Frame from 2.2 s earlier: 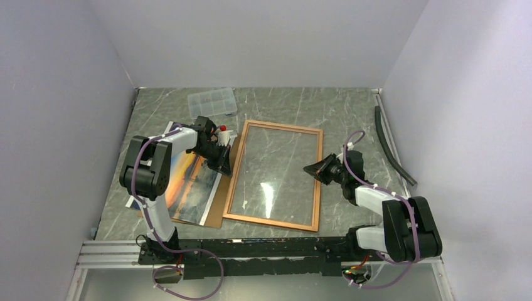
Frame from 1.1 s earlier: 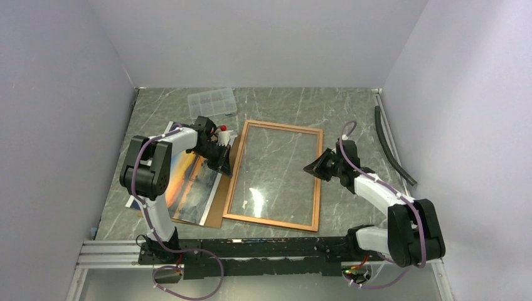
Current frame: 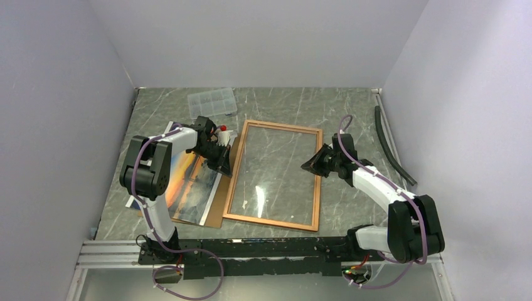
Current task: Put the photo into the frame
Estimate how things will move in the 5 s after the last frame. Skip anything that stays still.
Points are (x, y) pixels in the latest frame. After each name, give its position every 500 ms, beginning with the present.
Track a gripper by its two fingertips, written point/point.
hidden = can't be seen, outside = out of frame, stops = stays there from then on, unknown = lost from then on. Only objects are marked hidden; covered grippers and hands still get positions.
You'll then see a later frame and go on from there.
robot's left gripper: (232, 176)/(232, 176) (232, 176)/(232, 176) (232, 176)/(232, 176) (232, 176)/(232, 176) (232, 176)/(232, 176) (232, 176)/(232, 176) (231, 176)/(231, 176) (230, 175)/(230, 175) (230, 175)/(230, 175) (229, 173)/(229, 173) (212, 158)/(212, 158)
robot's right gripper: (302, 167)/(302, 167) (304, 170)/(304, 170) (299, 170)/(308, 174) (298, 171)/(318, 176) (301, 172)/(320, 176) (299, 140)/(306, 143) (277, 120)/(281, 122) (269, 124)/(272, 125) (267, 128)/(270, 129) (265, 128)/(269, 130) (249, 114)/(256, 116)

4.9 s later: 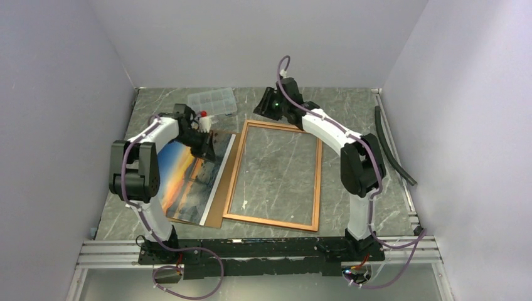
wooden picture frame: (278, 172) (278, 172) (285, 173) (285, 173) (285, 173) (285, 173) (285, 173) (285, 173) (289, 172) stops
clear glazing sheet: (278, 172) (278, 172) (285, 173) (285, 173) (285, 173) (285, 173) (285, 173) (285, 173) (289, 172) stops
robot's left gripper: (216, 162)/(216, 162) (143, 152)/(148, 151) (144, 169)/(148, 168) (133, 168)/(137, 168) (141, 180)/(144, 179) (146, 180)/(147, 180) (151, 181)/(151, 181) (154, 183)/(154, 183) (152, 185)/(152, 185) (140, 175)/(144, 174) (149, 176)/(152, 176)
robot's right gripper: (254, 112)/(260, 115) (213, 159)/(224, 159) (226, 173)/(237, 173) (219, 173)/(230, 174) (213, 176)/(224, 179) (211, 175)/(223, 179) (206, 175)/(217, 181) (208, 173)/(222, 178) (222, 182)/(238, 185) (226, 183)/(243, 185) (220, 178)/(237, 183)

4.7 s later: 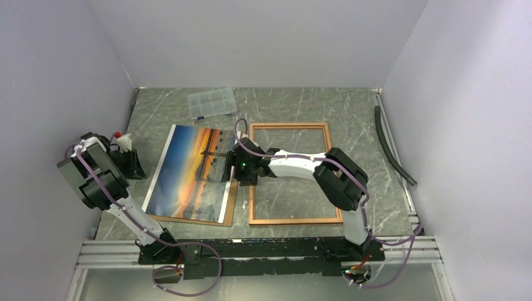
robot's left gripper: (142, 177)/(146, 176) (150, 176)/(153, 176) (153, 176)/(154, 176) (155, 176)/(156, 176) (156, 175)/(157, 175) (150, 168)/(155, 168) (156, 178)/(161, 178) (159, 177)/(163, 178) stops
robot's right gripper: (223, 180)/(240, 184) (218, 177)/(234, 182) (220, 174)/(233, 182) (221, 175)/(233, 184) (220, 176)/(235, 183) (222, 178)/(239, 183) (223, 179)/(241, 184) (219, 182)/(238, 188) (218, 181)/(237, 187) (214, 180)/(231, 187) (224, 183)/(226, 184)

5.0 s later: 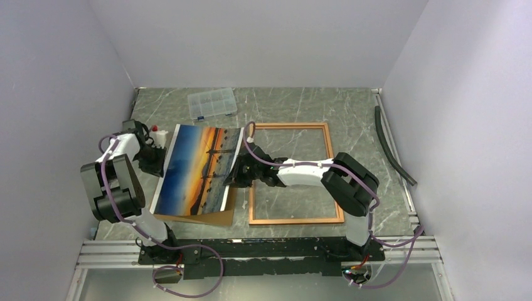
sunset photo: (199, 169) (230, 128) (286, 122) (306, 147) (300, 172) (299, 170) (297, 168) stops
robot's left gripper: (160, 176)/(163, 176) (135, 157)/(149, 157) (138, 158)/(151, 158) (140, 161)/(152, 161) stops
robot's right gripper: (224, 183)/(226, 184) (244, 141)/(245, 141) (317, 134)/(317, 134) (295, 158)/(295, 158) (274, 178)/(275, 178) (271, 174)/(272, 174) (272, 173)/(272, 173) (265, 180)/(265, 180) (266, 179)/(267, 179) (258, 181)/(274, 176) (247, 177)/(269, 172)

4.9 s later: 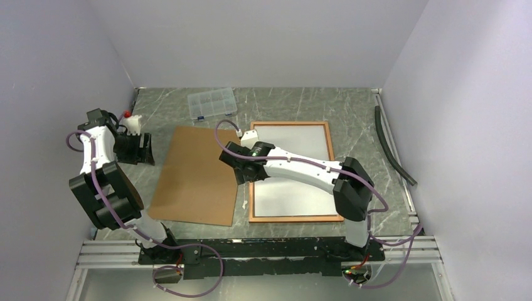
brown backing board: (199, 173) (199, 173) (199, 173) (198, 172) (194, 171) (189, 170) (187, 165) (193, 164) (200, 169) (206, 155) (211, 134)
robot's left gripper: (137, 163)/(154, 163) (136, 170)/(150, 170) (151, 175)/(160, 175) (160, 172)/(164, 173) (161, 172)/(165, 172) (159, 168)/(163, 169) (159, 166)/(162, 166) (175, 166)/(177, 166) (179, 168)/(184, 168) (170, 131)/(185, 151) (181, 153)/(189, 181)
robot's right gripper: (248, 177)/(270, 171) (215, 174)/(238, 171) (222, 176)/(244, 176) (216, 174)/(238, 177) (218, 166)/(234, 175) (208, 160)/(218, 169) (203, 154)/(208, 160) (204, 161)/(210, 167) (228, 165)/(229, 165) (236, 149)/(236, 149) (240, 125)/(240, 125)

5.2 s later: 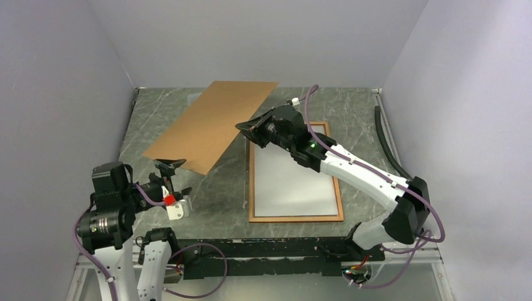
brown backing board: (214, 123) (205, 125) (200, 127) (200, 135) (200, 143) (197, 148) (194, 150) (210, 135) (249, 132) (291, 152) (295, 156)
robot's left gripper: (186, 159)/(192, 186) (189, 154)/(191, 163) (187, 150)/(187, 150) (188, 153)/(188, 153) (191, 162)/(191, 162) (191, 163)/(191, 163) (189, 163)/(189, 163) (169, 115)/(185, 144) (143, 75)/(171, 96) (170, 122)/(188, 136) (195, 142)/(207, 155)
robot's right gripper: (238, 126)/(238, 126) (229, 130)/(229, 130) (225, 127)/(225, 128) (224, 136)/(239, 145) (242, 158)/(251, 128) (234, 167)/(234, 144) (229, 152)/(229, 151) (232, 144)/(232, 144) (280, 99)/(280, 99) (315, 136)/(315, 136) (319, 140)/(319, 140)

